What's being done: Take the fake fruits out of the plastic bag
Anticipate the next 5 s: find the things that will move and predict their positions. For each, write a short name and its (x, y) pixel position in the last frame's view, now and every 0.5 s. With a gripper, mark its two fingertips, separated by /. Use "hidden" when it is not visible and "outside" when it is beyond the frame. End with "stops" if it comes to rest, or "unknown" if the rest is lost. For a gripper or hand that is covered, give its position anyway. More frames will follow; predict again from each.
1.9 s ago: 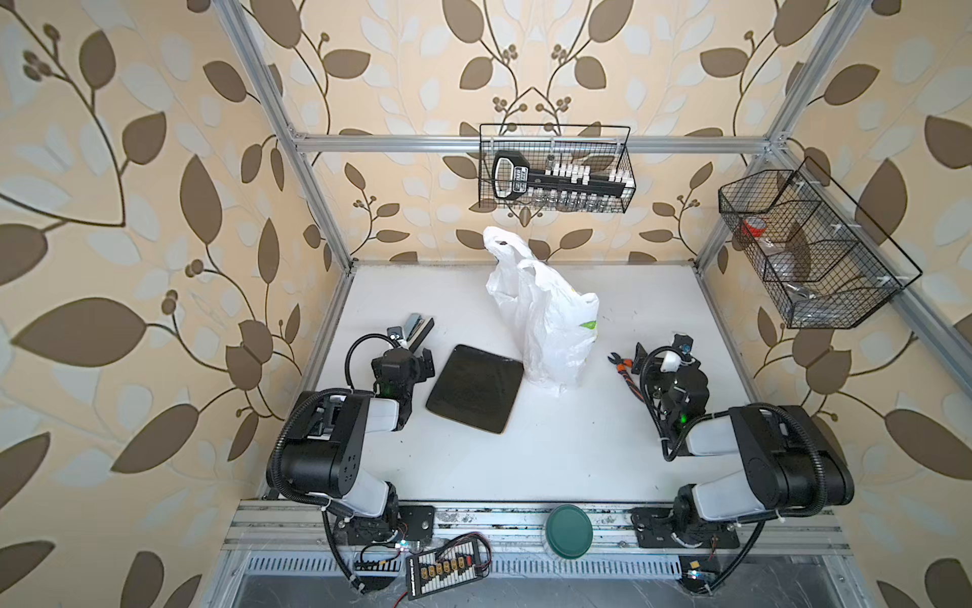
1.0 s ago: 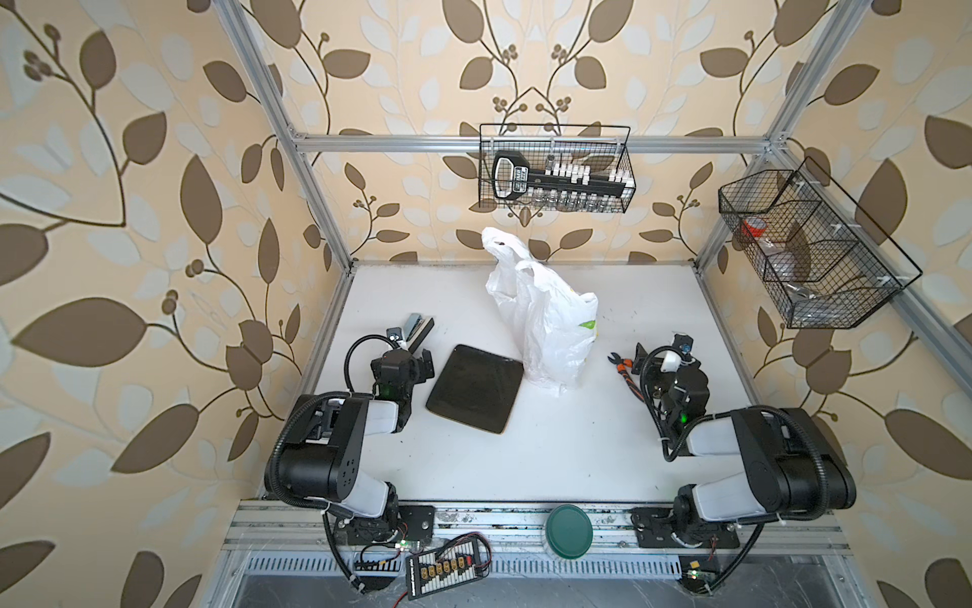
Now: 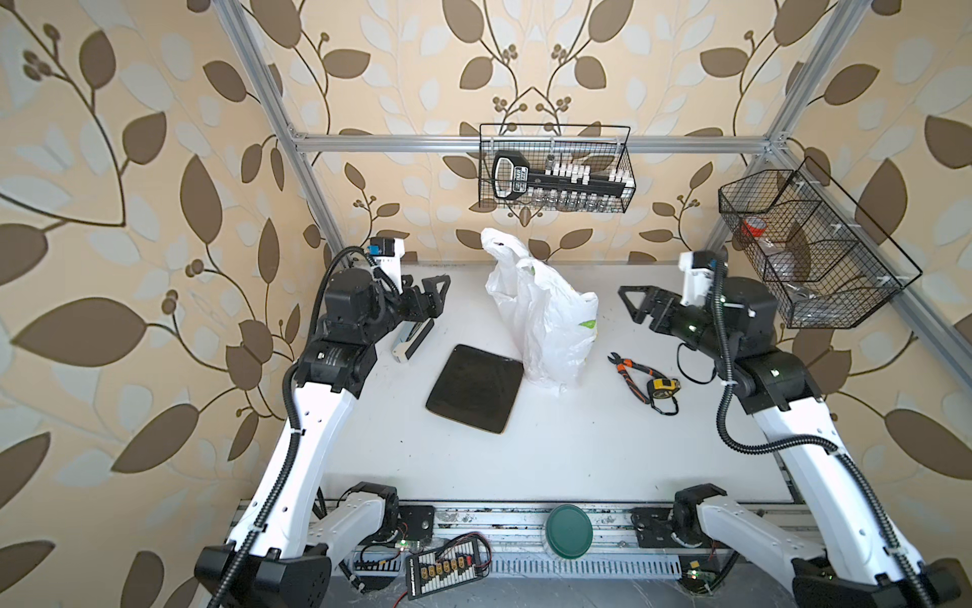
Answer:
white plastic bag: (545, 313) (545, 313) (545, 313) (548, 314) (547, 316) (550, 319) (552, 322) (576, 305) (583, 307) (577, 324) (577, 327)
robot's left gripper: (413, 278)/(448, 280) (457, 248)/(487, 260) (483, 235)/(502, 254) (509, 238)/(518, 255) (522, 235)/(523, 236) (531, 261)/(532, 262) (528, 272)/(529, 272) (526, 254)/(528, 254) (538, 250)/(539, 250) (537, 321)/(538, 321) (539, 325)/(540, 325)
robot's right gripper: (621, 290)/(649, 299) (528, 277)/(556, 259) (532, 280)/(535, 277) (539, 302)/(540, 301) (556, 332)/(566, 313) (587, 306)/(612, 311) (576, 300)/(604, 324) (614, 278)/(614, 279) (612, 261)/(613, 261) (617, 307)/(646, 321) (588, 352)/(621, 357)

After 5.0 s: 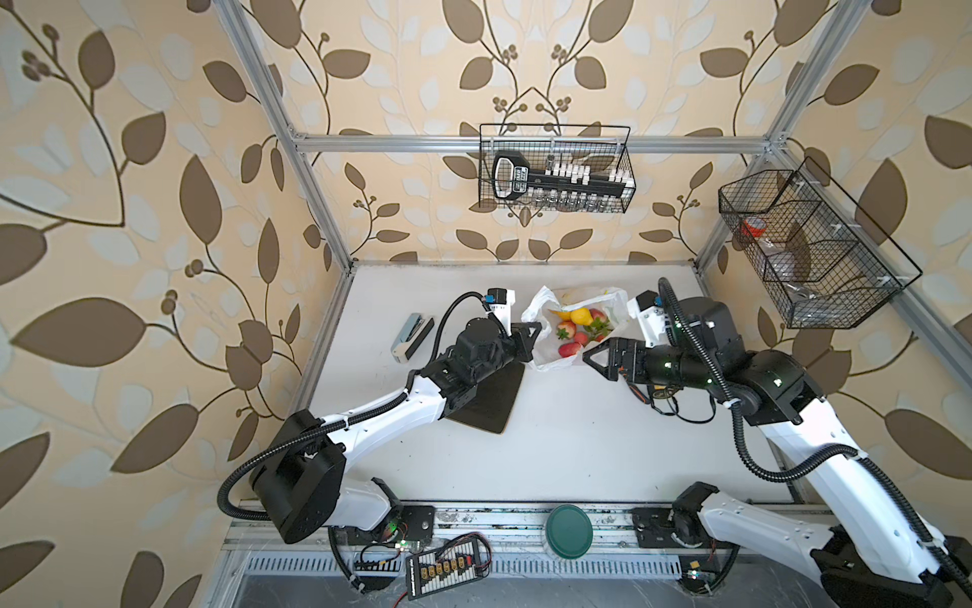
white plastic bag: (577, 327) (577, 327) (578, 336) (579, 337) (579, 336) (580, 333) (579, 337) (568, 341) (564, 343) stops
yellow fake fruit: (580, 316) (580, 317) hidden hidden hidden hidden hidden (554, 321) (549, 318) stops
robot's left gripper: (540, 326)/(541, 326) (541, 331)/(542, 331) (519, 325)/(520, 325) (515, 340)/(516, 340) (524, 342)/(525, 342) (525, 339)/(526, 339) (518, 333)/(519, 333) (511, 340)/(512, 340) (512, 358)/(513, 358) (510, 359)/(511, 359) (504, 354)/(505, 354)
robot's right gripper: (585, 356)/(618, 361) (585, 336)/(614, 350) (637, 390)/(639, 391) (635, 408)/(657, 422) (635, 334)/(657, 339) (550, 362)/(558, 355) (553, 347)/(558, 340) (559, 347)/(580, 340) (550, 339)/(575, 340) (553, 335)/(574, 336) (550, 338)/(564, 338)

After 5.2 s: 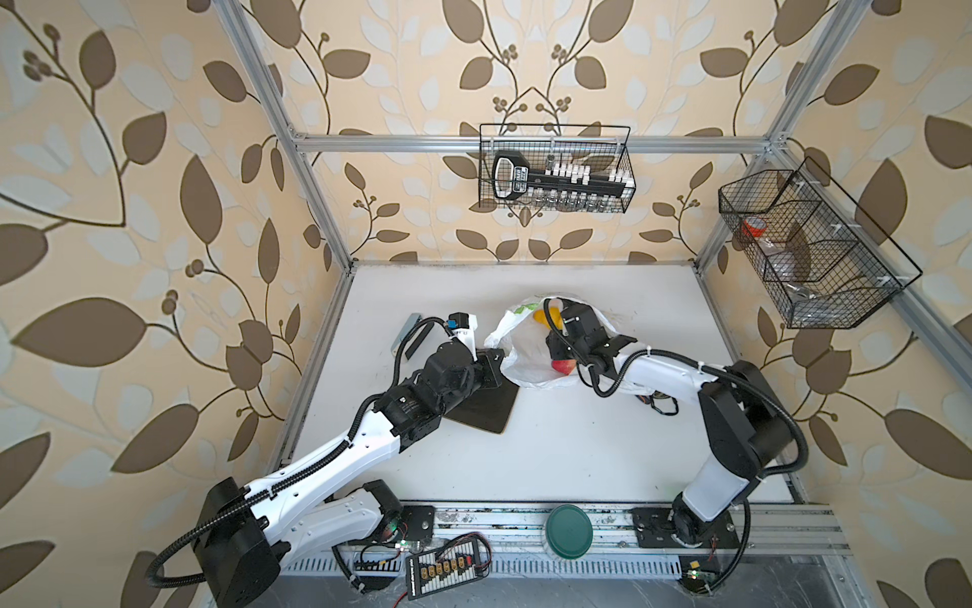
red fake strawberry with green top: (563, 363) (543, 373) (511, 396) (488, 406) stops
robot's left gripper: (502, 352)/(503, 352) (496, 339)/(497, 339) (485, 332)/(486, 331) (483, 333)/(484, 332) (482, 332)/(483, 331) (482, 330)/(483, 330) (483, 330)/(484, 329) (485, 334)/(486, 334) (494, 340)/(495, 340) (503, 344)/(503, 344) (507, 347)/(508, 347)
robot's right gripper: (548, 340)/(563, 340) (539, 371)/(550, 364) (496, 415)/(504, 400) (477, 412)/(487, 399) (476, 413)/(496, 390) (527, 372)/(539, 358) (533, 361)/(540, 349) (549, 347)/(561, 332) (560, 346)/(586, 334) (564, 341)/(592, 343) (556, 353)/(579, 356)

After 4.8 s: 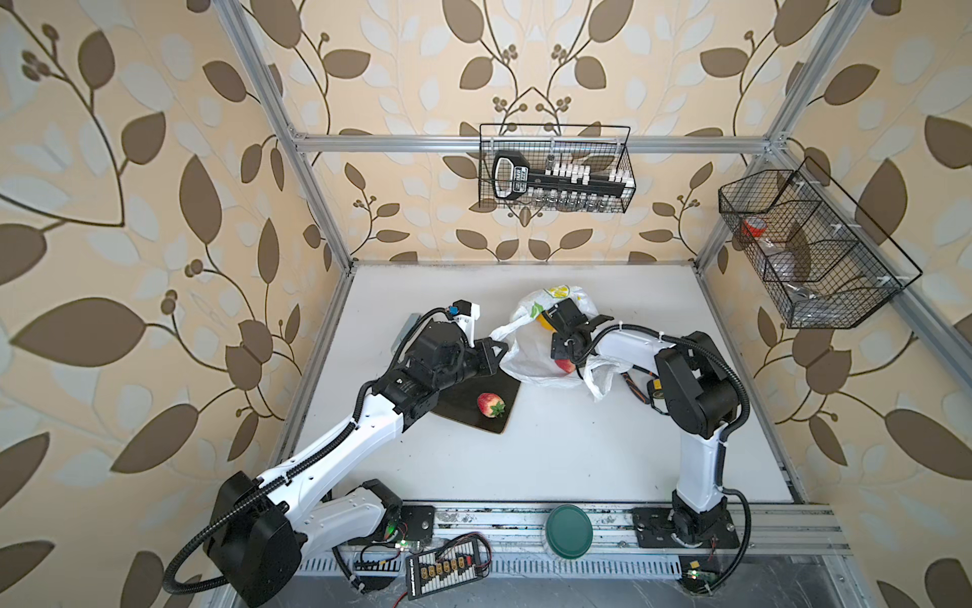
small pink fake peach: hidden hidden hidden hidden hidden (539, 347) hidden (539, 344) (541, 344) (534, 356) (507, 376)
red and yellow fake strawberry: (565, 363) (559, 366) (551, 371) (549, 367) (547, 363) hidden hidden hidden hidden hidden (544, 339)
robot's left gripper: (506, 347)/(507, 347) (507, 347)/(508, 347) (501, 343)/(502, 343) (500, 337)/(501, 337) (500, 337)/(501, 337) (500, 337)/(501, 337) (500, 337)/(501, 337) (500, 338)/(501, 337) (496, 335)/(497, 334) (496, 336)/(497, 335) (494, 324)/(495, 324)
robot's right gripper: (560, 350)/(586, 353) (556, 352)/(570, 353) (549, 349)/(560, 348) (551, 353)/(572, 351) (542, 352)/(565, 350) (533, 362)/(551, 360) (535, 373)/(550, 371) (536, 362)/(546, 360) (534, 361)/(541, 357) (535, 366)/(543, 362) (501, 386)/(507, 380)

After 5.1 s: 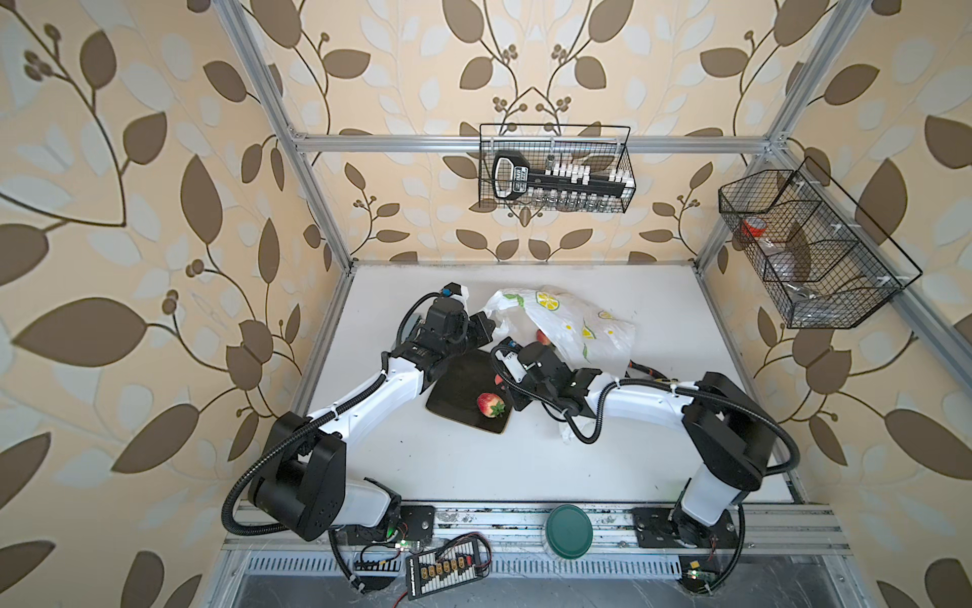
white plastic bag: (563, 339) (565, 339) (565, 339) (563, 342) (563, 340) (565, 335) (565, 326) stops
robot's left gripper: (493, 324)/(494, 324) (491, 323)/(492, 323) (492, 324)/(493, 323) (495, 325)/(496, 325) (501, 328)/(502, 328) (504, 331)/(505, 330) stops
robot's right gripper: (498, 387)/(505, 382) (493, 384)/(502, 380) (496, 381)/(513, 374) (521, 358)/(534, 352) (533, 350)/(543, 347) (535, 343)/(553, 339) (541, 335)/(566, 332) (543, 337)/(566, 335) (547, 337)/(559, 335) (549, 338)/(558, 336) (547, 347)/(555, 345)

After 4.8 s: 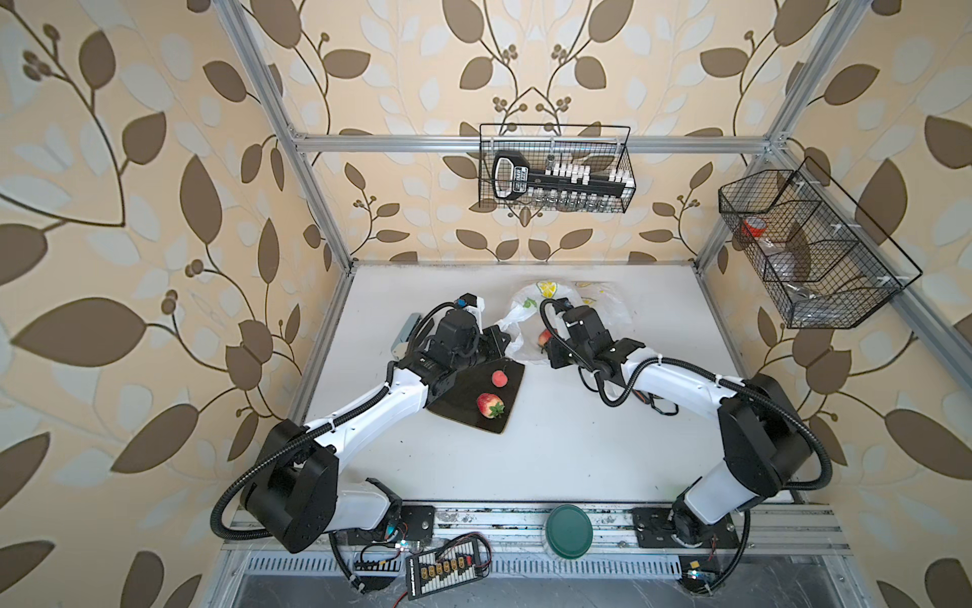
red and yellow fake strawberry: (547, 339) (547, 339) hidden hidden hidden hidden (534, 365) (501, 381) (477, 379) stops
robot's left gripper: (508, 337)/(509, 337) (510, 336)/(511, 335) (519, 340)/(520, 340) (520, 345)/(521, 345) (520, 345)/(521, 344) (520, 346)/(521, 346) (511, 340)/(512, 340) (496, 318)/(496, 318) stops
robot's right gripper: (545, 346)/(554, 344) (541, 350)/(557, 348) (534, 330)/(562, 335) (547, 330)/(569, 336) (549, 338)/(564, 342) (544, 353)/(558, 352) (536, 367)/(548, 360) (477, 394)/(489, 383) (463, 383)/(476, 374) (462, 386)/(482, 371) (493, 364)/(508, 353)

